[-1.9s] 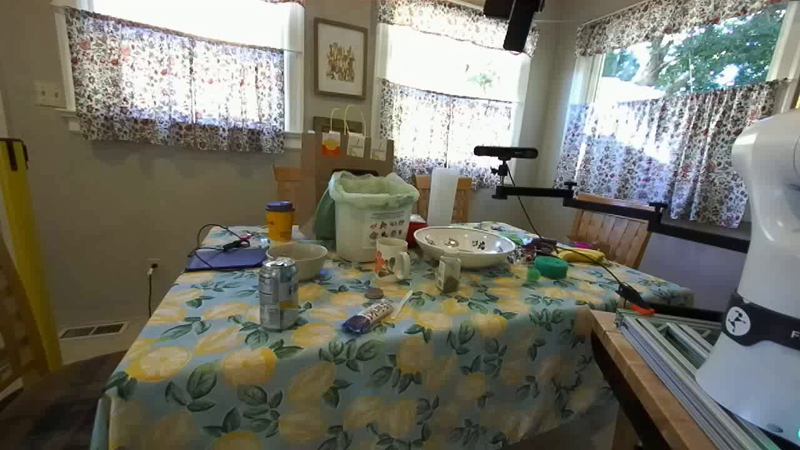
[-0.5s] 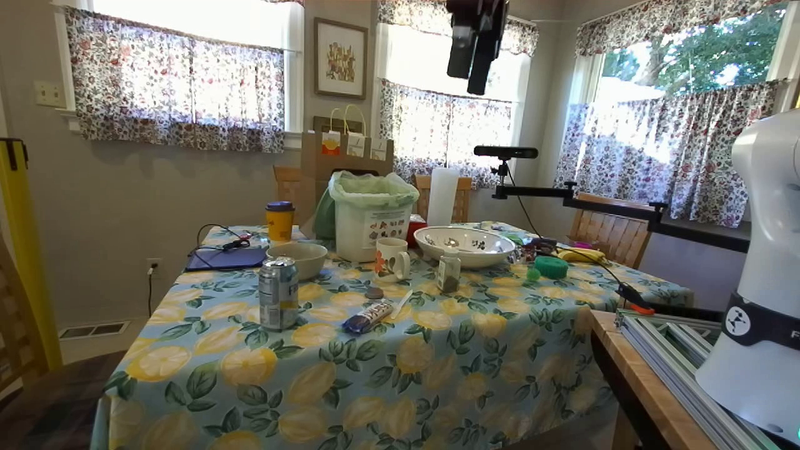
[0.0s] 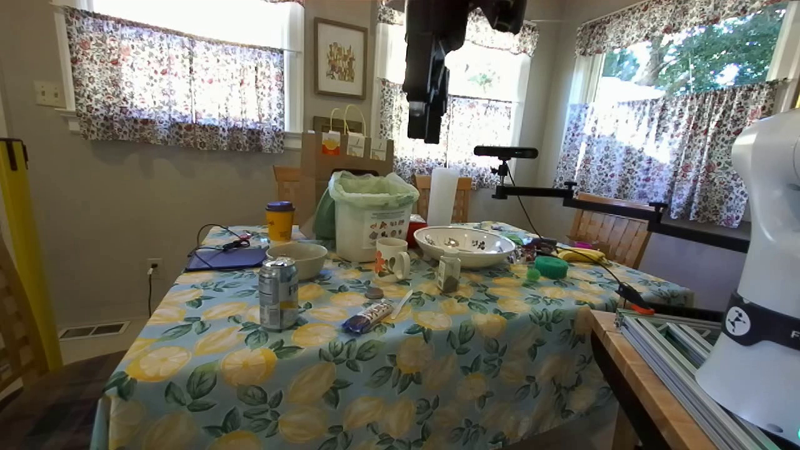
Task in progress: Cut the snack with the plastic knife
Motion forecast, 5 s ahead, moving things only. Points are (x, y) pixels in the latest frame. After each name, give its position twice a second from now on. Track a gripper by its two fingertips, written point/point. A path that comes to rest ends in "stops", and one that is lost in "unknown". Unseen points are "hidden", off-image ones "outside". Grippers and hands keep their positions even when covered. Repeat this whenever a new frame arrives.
gripper: (431, 142)/(418, 139) (409, 181)/(396, 184) (390, 199)/(376, 205) (389, 197)/(375, 202) (390, 210)/(380, 218) (393, 227)/(387, 233) (406, 245)/(398, 252) (404, 248)/(397, 256) (405, 262)/(409, 273) (407, 272)/(420, 287) (406, 273)/(420, 289)

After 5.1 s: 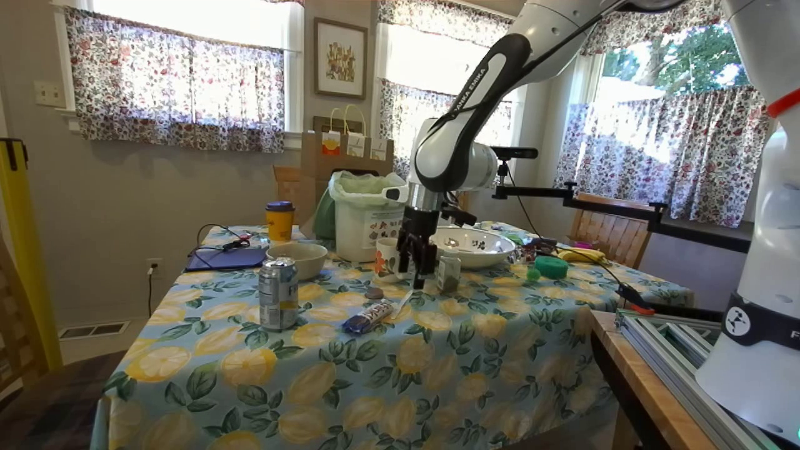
gripper: (403, 272)/(418, 288) (391, 271)/(412, 289) (393, 281)/(419, 299) (394, 288)/(423, 304) (394, 291)/(420, 304) (398, 293)/(418, 302) (400, 295)/(415, 301) (405, 298)/(410, 299) stops

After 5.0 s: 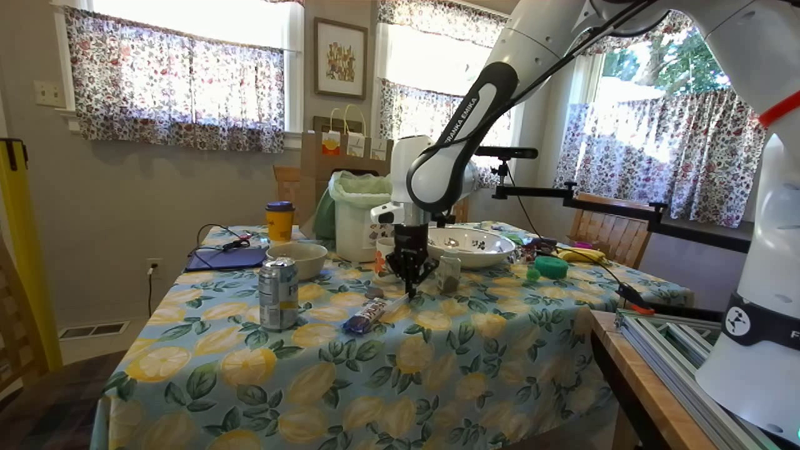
white plastic knife: (400, 301) (413, 290) (419, 289) (425, 295) (426, 295) (426, 295) (422, 293) (415, 298) (408, 305) (397, 310) (392, 314)
gripper: (410, 295)/(411, 296) (425, 286)/(426, 287) (434, 290)/(435, 291) (440, 298)/(441, 299) (442, 299)/(442, 300) (441, 299)/(441, 300) (436, 297)/(436, 298) (437, 306)/(436, 307) (422, 311)/(421, 312) (413, 316)/(412, 317) (407, 318)/(406, 319)

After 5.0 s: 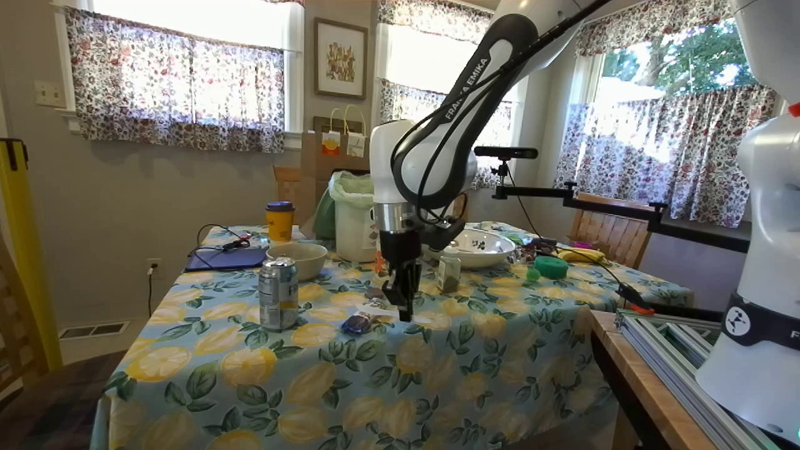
white plastic knife: (392, 314) (391, 311) (390, 311) (383, 309) (379, 308) (388, 305) (402, 307) (409, 306) (400, 303) (383, 304) (378, 306)
gripper: (407, 318)/(406, 319) (406, 315)/(405, 316) (407, 314)/(406, 315) (397, 314)/(396, 315) (393, 312)/(393, 313) (401, 310)/(400, 311) (427, 312)/(427, 313) (431, 311)/(430, 312) (415, 305)/(414, 306) (395, 309)/(394, 310) (392, 311)/(391, 312)

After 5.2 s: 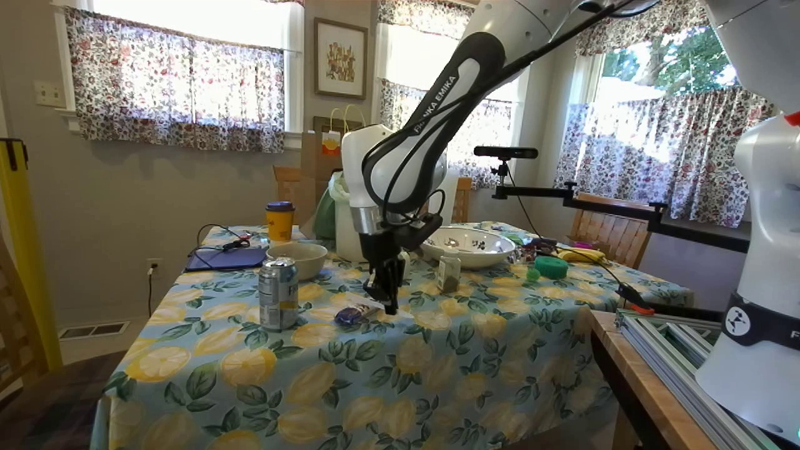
white plastic knife: (379, 306) (390, 309) (405, 313) (406, 306) (398, 296) (396, 299) (390, 301) (381, 300) (383, 303) (386, 305) (393, 306)
gripper: (392, 311)/(391, 312) (402, 314)/(401, 315) (423, 320)/(422, 321) (424, 315)/(423, 316) (410, 297)/(410, 298) (413, 302)/(412, 303) (404, 307)/(403, 308) (395, 306)/(394, 307) (397, 308)/(395, 309) (400, 309)/(399, 310) (407, 309)/(406, 310)

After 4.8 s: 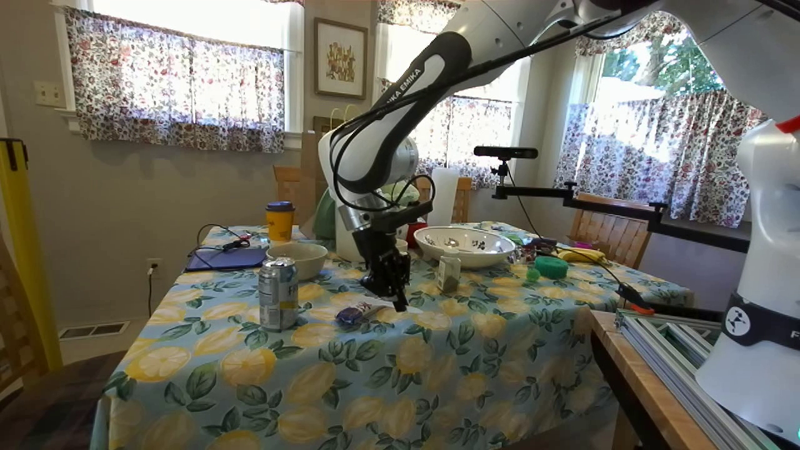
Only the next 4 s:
white plastic knife: (389, 305) (399, 309) (398, 302) (396, 296) (403, 290) (408, 291) stops
gripper: (404, 308)/(403, 309) (414, 312)/(413, 313) (422, 315)/(421, 316) (410, 301)/(409, 302) (413, 293)/(412, 294) (421, 293)/(417, 296) (417, 286)/(398, 299) (406, 271)/(379, 287) (401, 254)/(374, 263)

